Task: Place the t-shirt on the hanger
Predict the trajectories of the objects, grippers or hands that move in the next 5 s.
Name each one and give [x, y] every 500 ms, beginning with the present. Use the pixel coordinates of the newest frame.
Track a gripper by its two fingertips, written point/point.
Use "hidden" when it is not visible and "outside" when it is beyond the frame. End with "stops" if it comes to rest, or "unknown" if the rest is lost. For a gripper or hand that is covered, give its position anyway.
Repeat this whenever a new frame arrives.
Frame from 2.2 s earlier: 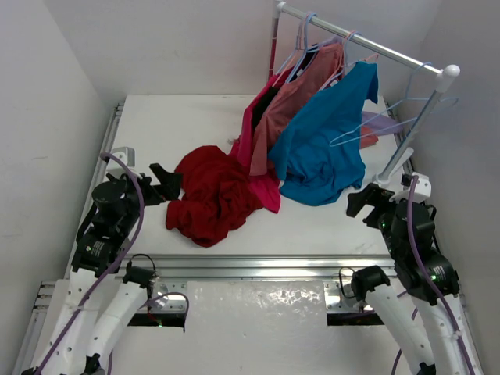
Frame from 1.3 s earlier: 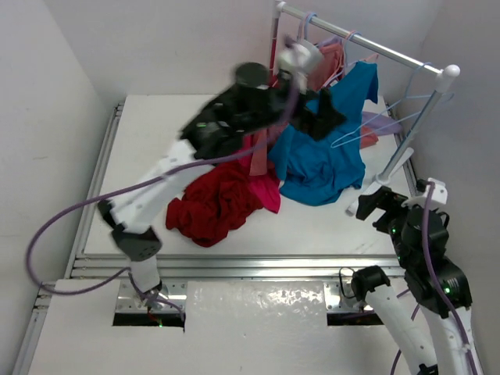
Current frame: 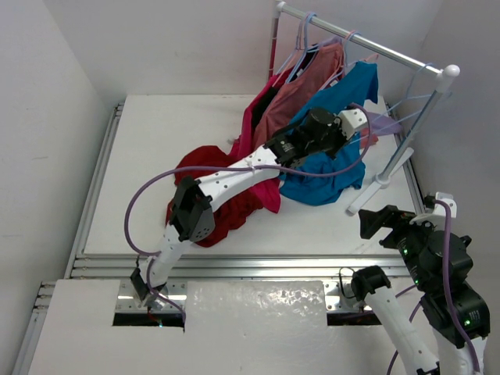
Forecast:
light blue hanger: [399, 113] [367, 105] [302, 110] [213, 113] [182, 128] [169, 142] [214, 160] [252, 179] [252, 184] [258, 191] [266, 194]
robot's left gripper: [346, 140]/[346, 140] [323, 101]/[323, 101] [274, 139]/[274, 139] [156, 155]/[156, 155] [142, 174]/[142, 174] [145, 178]/[145, 178] [166, 203]/[166, 203] [203, 213]/[203, 213] [199, 208]/[199, 208] [203, 213]/[203, 213] [210, 193]/[225, 216]
robot's right gripper: [363, 210]/[394, 215] [365, 208]/[396, 213] [362, 205]/[393, 210] [319, 194]/[343, 193] [245, 208]/[265, 204] [215, 203]/[237, 197] [252, 204]/[269, 175] [265, 203]/[280, 170] [283, 199]/[302, 165] [271, 172]/[273, 168] [286, 174]/[286, 174]

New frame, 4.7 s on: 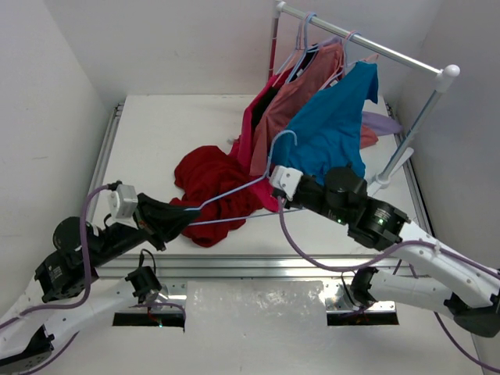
light blue hanger: [259, 191] [269, 195] [269, 201] [267, 209] [267, 213] [267, 213] [267, 206] [267, 201] [268, 198] [269, 195] [255, 166]
robot's left gripper: [203, 208]/[203, 208] [214, 201]/[229, 225] [218, 217]/[231, 240] [215, 196]/[235, 218] [229, 212]/[244, 234] [205, 182]/[230, 199] [229, 215]/[242, 237] [238, 223]/[244, 236] [226, 215]/[239, 235] [229, 226]/[231, 229] [227, 220]/[227, 220]
robot's right gripper: [273, 178]/[273, 178] [292, 173]/[292, 173] [300, 172]/[300, 172] [288, 186]/[288, 186] [287, 176]/[287, 176] [284, 177]/[284, 177] [284, 167]/[284, 167] [285, 166]/[285, 166] [287, 164]/[287, 164] [291, 161]/[291, 161] [284, 173]/[297, 150]

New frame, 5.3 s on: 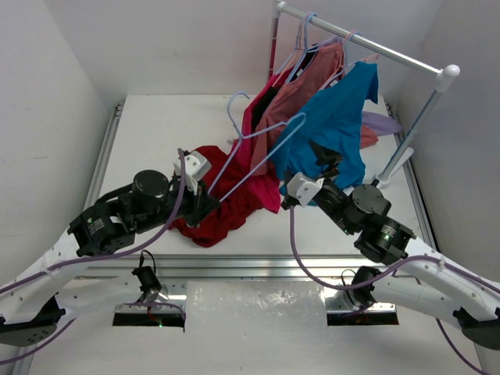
light blue hanger: [248, 152] [192, 141] [145, 142] [145, 143] [155, 144] [203, 166] [227, 184] [230, 191] [244, 178] [242, 151] [252, 176]
dark red t-shirt: [212, 195] [212, 195] [212, 195] [212, 195] [213, 195] [220, 191] [225, 189] [228, 187] [239, 183] [278, 161] [284, 199]
robot's left gripper: [216, 202]/[216, 202] [148, 177]/[148, 177] [160, 191]/[160, 191] [165, 190]/[165, 190] [169, 190]/[169, 190] [209, 214]/[209, 214] [214, 239]/[214, 239] [215, 237]/[215, 237] [235, 225]/[235, 225] [237, 203]/[237, 203] [238, 224]/[238, 224]
robot's right gripper: [285, 169]/[308, 141] [275, 147]/[308, 124] [236, 195]/[257, 185] [218, 196]/[233, 191] [231, 194]/[231, 194] [267, 173]/[267, 173] [284, 159]/[284, 159] [291, 148]/[291, 148] [269, 149]/[269, 149] [273, 135]/[273, 135] [261, 173]/[261, 173]

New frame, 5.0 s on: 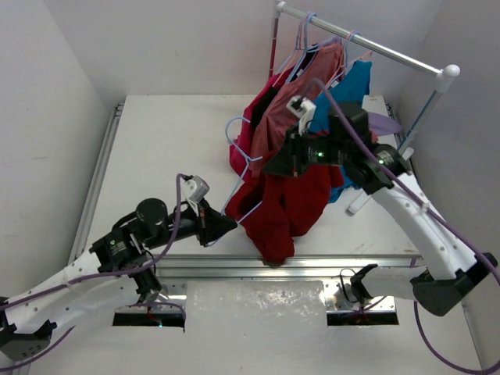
light blue hanger: [252, 176] [252, 190] [252, 191] [262, 195] [272, 194] [289, 160] [291, 151] [289, 152] stops
dark red t-shirt: [284, 198] [277, 204] [278, 204] [280, 208] [283, 211] [287, 202] [289, 199] [289, 199] [289, 200] [287, 198] [277, 192]
robot's left gripper: [237, 223]/[237, 223] [242, 231]/[242, 231] [242, 232]/[242, 232] [249, 238]/[249, 238] [238, 204]/[250, 216] [188, 177]/[204, 175] [250, 205]/[264, 205] [262, 208]/[270, 207] [257, 202]/[269, 201] [261, 203]/[265, 203] [207, 166]/[207, 166]
robot's right gripper: [263, 170]/[263, 170] [260, 195]/[262, 192] [269, 186]/[283, 166] [281, 182]/[294, 155] [290, 177]/[290, 176] [308, 146]/[308, 146] [310, 142]/[310, 142] [305, 145]/[305, 145] [303, 147]/[303, 147] [302, 147]/[302, 147] [305, 151]/[305, 151]

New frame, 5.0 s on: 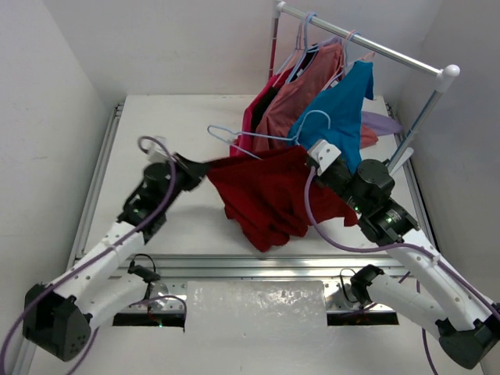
light blue hanger: [286, 154] [267, 150] [264, 119] [258, 132] [253, 144] [251, 155] [250, 163] [252, 163] [253, 164] [250, 163] [246, 162]
dark red t-shirt: [277, 192] [254, 171] [253, 158] [250, 168] [249, 178] [250, 188] [252, 195] [255, 195] [258, 195] [256, 195] [253, 194]
robot's left gripper: [207, 166]/[207, 166] [174, 114]/[174, 114] [214, 92]/[214, 92] [174, 109]/[201, 124] [191, 119]/[211, 139] [230, 137]/[238, 160] [248, 150]/[250, 159] [241, 140]/[248, 156] [241, 140]/[247, 154] [244, 152]/[244, 152] [230, 146]/[230, 146]
robot's right gripper: [305, 151]/[305, 151] [289, 142]/[289, 142] [266, 102]/[266, 102] [267, 124]/[267, 124] [271, 156]/[271, 156] [266, 170]/[266, 170] [264, 167]/[264, 167] [268, 164]/[268, 164] [269, 164]/[269, 164] [271, 162]/[271, 161] [281, 156]/[281, 156]

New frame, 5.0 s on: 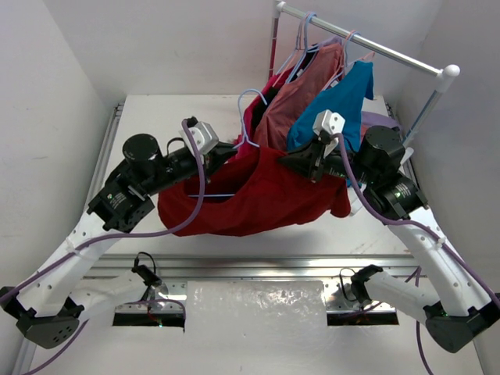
light blue hanger: [246, 162] [226, 145] [205, 126] [209, 134] [211, 136] [205, 145] [216, 159] [249, 171] [252, 165] [262, 166] [272, 187]
dark red t-shirt: [253, 194] [230, 185] [206, 175] [215, 177] [222, 176] [213, 182] [217, 196] [241, 213] [246, 213] [257, 209] [261, 223]
robot's left gripper: [230, 146]/[230, 146] [194, 117]/[194, 117] [189, 122]/[189, 122] [195, 139]/[195, 139] [199, 130]/[199, 130] [192, 121]/[192, 121] [221, 145]/[221, 145] [244, 159]/[244, 159] [240, 149]/[241, 150] [166, 103]/[196, 142] [183, 158]/[199, 187]
robot's right gripper: [281, 156]/[281, 156] [294, 150]/[313, 131] [296, 143]/[317, 123] [300, 131]/[300, 131] [335, 115]/[335, 115] [326, 122]/[356, 111] [353, 151]/[389, 125] [305, 171]/[311, 140] [283, 168]/[283, 168] [292, 165]/[292, 165] [304, 187]/[304, 187]

